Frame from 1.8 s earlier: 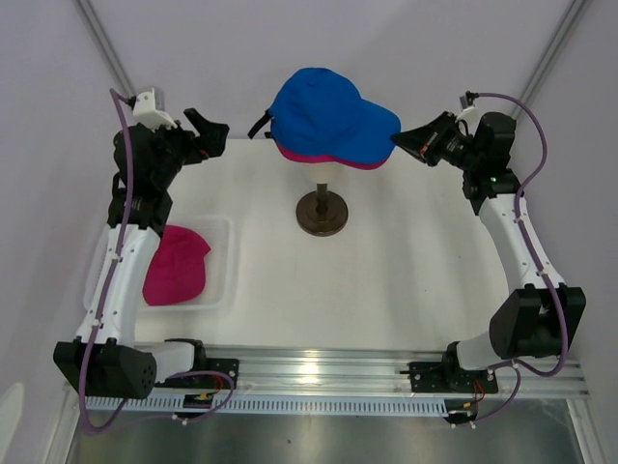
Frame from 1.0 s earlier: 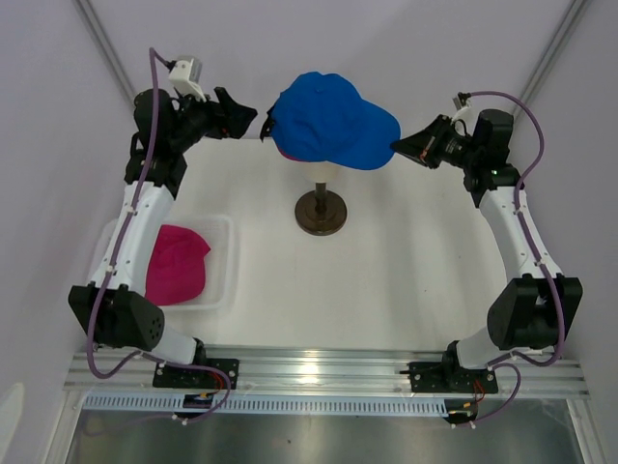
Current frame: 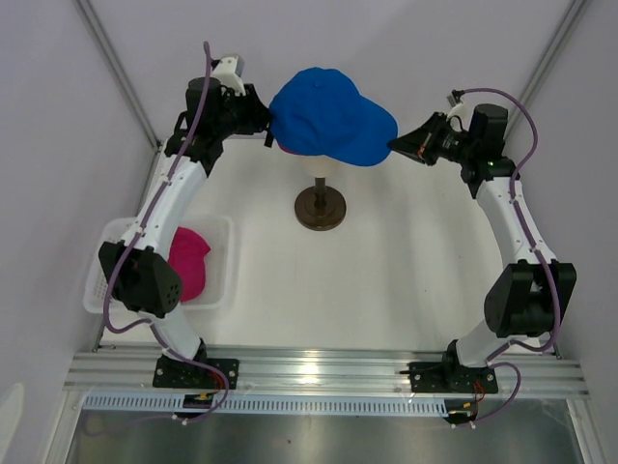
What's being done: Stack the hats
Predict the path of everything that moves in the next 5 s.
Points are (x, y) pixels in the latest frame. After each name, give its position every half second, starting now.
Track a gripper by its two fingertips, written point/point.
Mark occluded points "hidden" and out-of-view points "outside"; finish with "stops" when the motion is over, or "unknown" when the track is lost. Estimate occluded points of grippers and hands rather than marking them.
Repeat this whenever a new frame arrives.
pink cap: (173, 264) (173, 264) (173, 264) (174, 264) (175, 264) (176, 264) (177, 265) (178, 266) (174, 229) (174, 197) (185, 200)
robot's left gripper: (261, 114)/(272, 114) (238, 119)/(264, 120) (121, 192)/(154, 171) (151, 254)/(171, 235) (168, 251)/(184, 237) (174, 234)/(174, 234) (154, 226)/(183, 214) (178, 251)/(200, 243) (178, 237)/(178, 237) (168, 194)/(168, 194) (166, 190)/(166, 190)
robot's right gripper: (391, 145)/(391, 145) (389, 131)/(398, 141) (398, 161)/(416, 167) (343, 239)/(360, 234) (332, 227)/(350, 223) (327, 220)/(344, 216) (309, 224)/(325, 218) (306, 224)/(324, 218) (303, 221)/(321, 214) (263, 222)/(276, 213) (246, 227)/(260, 212)

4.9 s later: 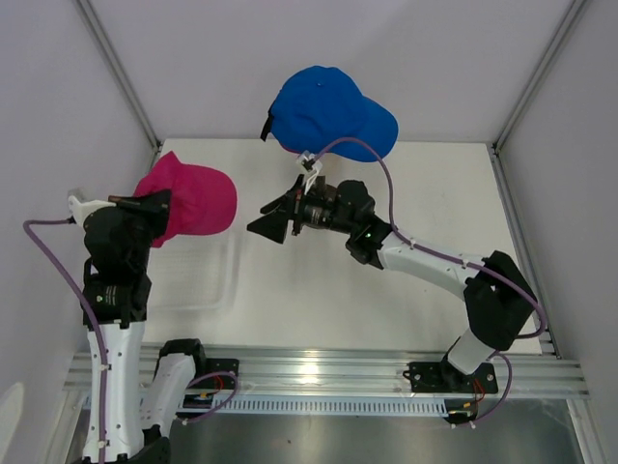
pink cap: (184, 200) (186, 202) (187, 203) (189, 197) (195, 186) (177, 195) (192, 158) (219, 106) (275, 58) (291, 65) (308, 77)
robot's left gripper: (168, 190)/(168, 190) (171, 188)/(171, 188) (174, 191)/(174, 191) (172, 192)/(172, 192) (79, 195)/(118, 168) (62, 192)/(107, 167) (68, 192)/(112, 167) (78, 192)/(121, 168) (94, 183)/(135, 162) (104, 180)/(143, 160) (109, 179)/(148, 159)
robot's right gripper: (248, 225)/(261, 210) (229, 234)/(246, 221) (209, 225)/(225, 212) (213, 226)/(213, 226) (235, 190)/(235, 190) (195, 200)/(195, 200) (236, 154)/(236, 154) (252, 114)/(252, 114) (302, 67)/(302, 67) (322, 68)/(322, 68) (342, 82)/(342, 82)

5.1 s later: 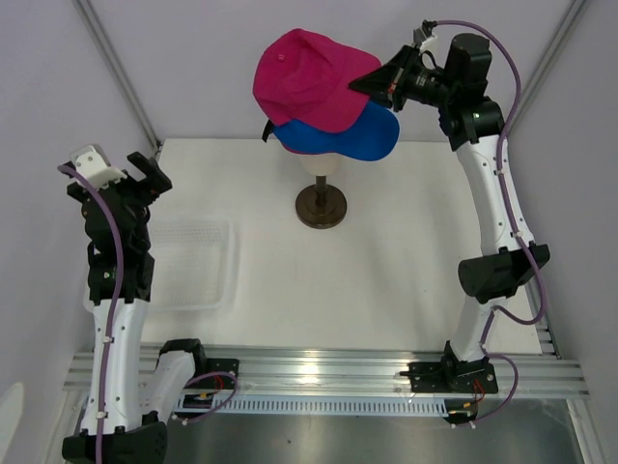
pink cap: (314, 80) (326, 96) (332, 102) (332, 97) (331, 92) (330, 87) (325, 80) (324, 88) (327, 89) (340, 95) (347, 102)
robot's left gripper: (113, 178)/(151, 158) (127, 175)/(163, 157) (127, 175)/(163, 158) (126, 175)/(163, 158) (125, 175)/(162, 158) (126, 174)/(163, 157) (131, 174)/(168, 158) (133, 174)/(169, 157) stops
robot's right gripper: (351, 86)/(351, 86) (369, 103)/(369, 103) (377, 111)/(378, 116) (368, 133)/(374, 148) (372, 126)/(372, 126) (376, 105)/(376, 105) (374, 92)/(374, 92) (369, 99)/(369, 99) (378, 99)/(378, 99) (386, 112)/(386, 112) (396, 123)/(396, 123)

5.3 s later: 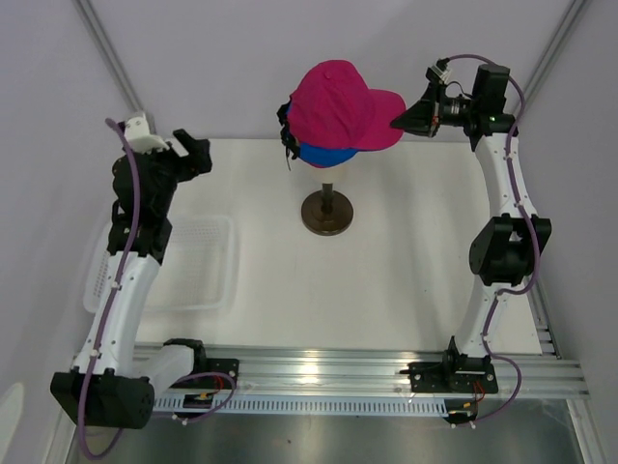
robot's left gripper: (175, 148)/(207, 140) (229, 87)/(259, 83) (263, 115)/(287, 110) (284, 113)/(284, 113) (283, 105)/(283, 105) (272, 96)/(272, 96) (269, 114)/(269, 114) (264, 118)/(264, 118) (268, 130)/(268, 130) (270, 135)/(270, 135) (272, 138)/(272, 138)
robot's right gripper: (389, 127)/(389, 127) (388, 131)/(388, 131) (388, 131)/(388, 131) (387, 131)/(387, 131) (388, 123)/(388, 123) (392, 104)/(392, 104) (394, 104)/(394, 104) (389, 108)/(389, 108) (386, 116)/(386, 116) stops

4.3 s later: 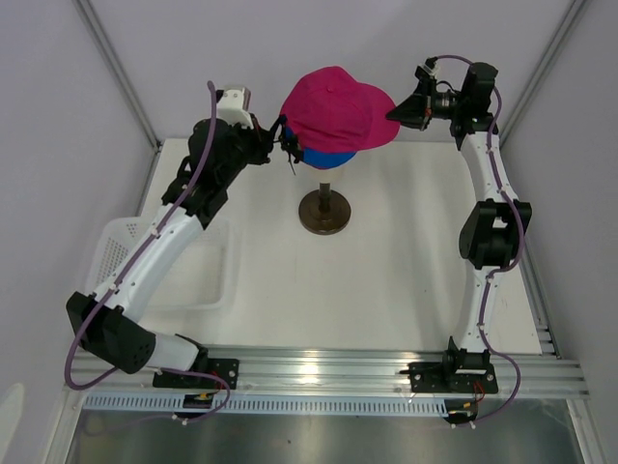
blue cap: (334, 123) (333, 122) (332, 121) (328, 119) (325, 118) (322, 117) stops
pink cap: (337, 111) (336, 110) (334, 109) (331, 108) (328, 107) (325, 106) stops
pink cap: (333, 126) (332, 125) (331, 124) (327, 122) (324, 121) (321, 120) stops
mannequin head stand with brown base: (324, 171) (323, 171) (322, 171) (320, 170) (318, 168) (316, 167) stops
robot's left gripper: (270, 134)/(270, 134) (270, 138)/(270, 138) (270, 133)/(270, 133) (252, 127)/(266, 138) (229, 133)/(257, 160) (264, 131)/(275, 149) (271, 116)/(280, 134) (276, 117)/(284, 134) (282, 128)/(282, 128) (280, 140)/(280, 140) (280, 142)/(280, 142)
robot's right gripper: (386, 119)/(386, 119) (386, 116)/(386, 116) (385, 119)/(385, 119) (377, 115)/(377, 115) (374, 117)/(374, 117) (374, 116)/(374, 116) (373, 116)/(373, 116) stops

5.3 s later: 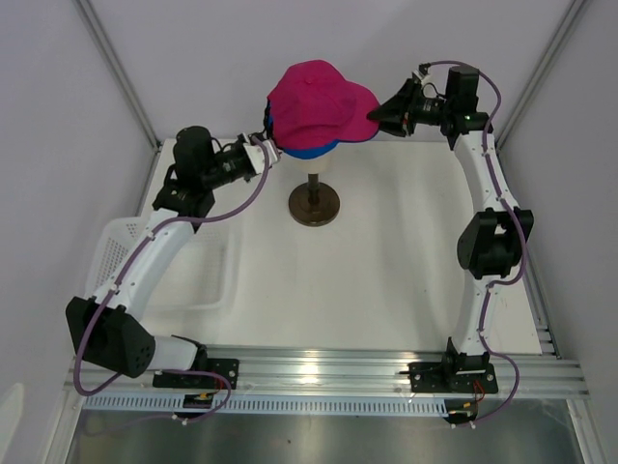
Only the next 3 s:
robot's left gripper: (278, 142)/(282, 152) (245, 122)/(274, 156) (189, 156)/(226, 158) (188, 231)/(221, 225) (195, 246)/(226, 240) (190, 247)/(222, 240) (182, 251)/(215, 242)
robot's right gripper: (367, 117)/(369, 125) (380, 100)/(385, 110) (405, 124)/(428, 132) (412, 203)/(440, 209) (403, 226)/(431, 229) (408, 222)/(437, 225) (416, 216)/(447, 221)

